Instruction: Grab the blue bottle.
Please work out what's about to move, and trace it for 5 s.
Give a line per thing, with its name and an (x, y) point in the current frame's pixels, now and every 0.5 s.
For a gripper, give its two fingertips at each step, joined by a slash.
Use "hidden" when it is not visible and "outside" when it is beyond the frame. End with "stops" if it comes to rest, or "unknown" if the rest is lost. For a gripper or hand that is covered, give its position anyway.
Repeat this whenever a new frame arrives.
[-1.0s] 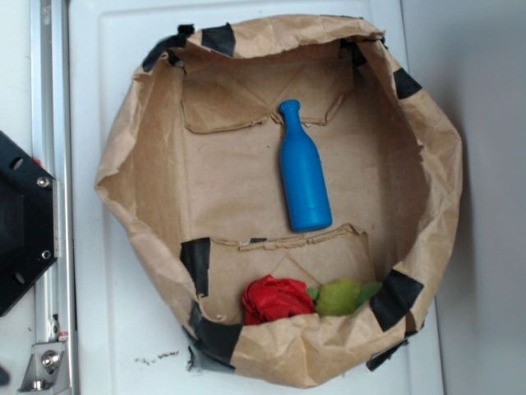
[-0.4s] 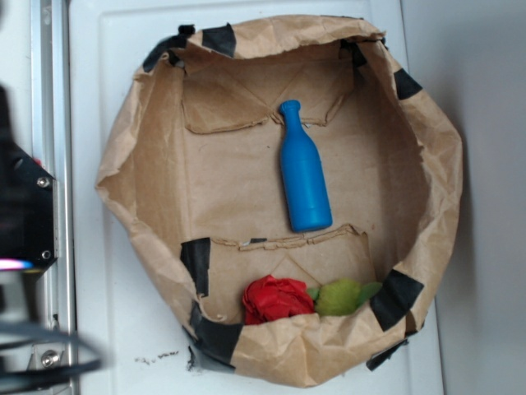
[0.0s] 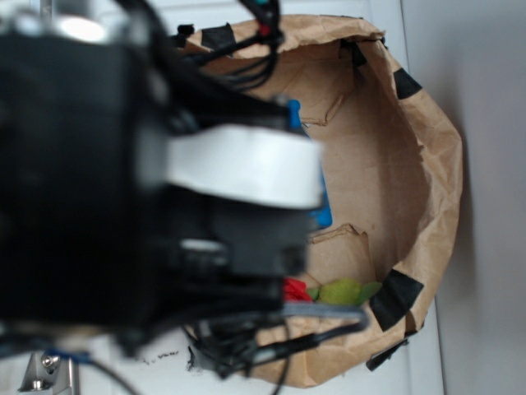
robot's right gripper: (195, 175)/(222, 295) (201, 220)/(277, 295) (168, 252)/(257, 308) (169, 252)/(258, 308) (222, 209)/(307, 248) (236, 190)/(316, 221) (246, 188)/(323, 212) (248, 185)/(325, 205) (262, 187)/(334, 203) (275, 190)/(343, 205) (284, 194)/(338, 206)

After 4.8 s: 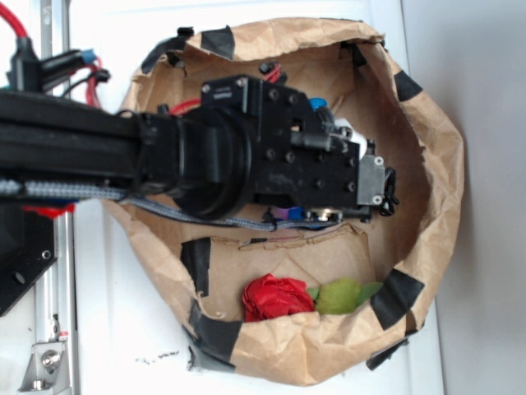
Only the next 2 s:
blue plastic bottle: (314, 168) (289, 169) (265, 171) (251, 171) (268, 166)
robot's right gripper: (281, 193)/(341, 207) (272, 189)/(326, 203) (230, 177)/(284, 220) (227, 168)/(257, 235) (242, 167)/(276, 232)

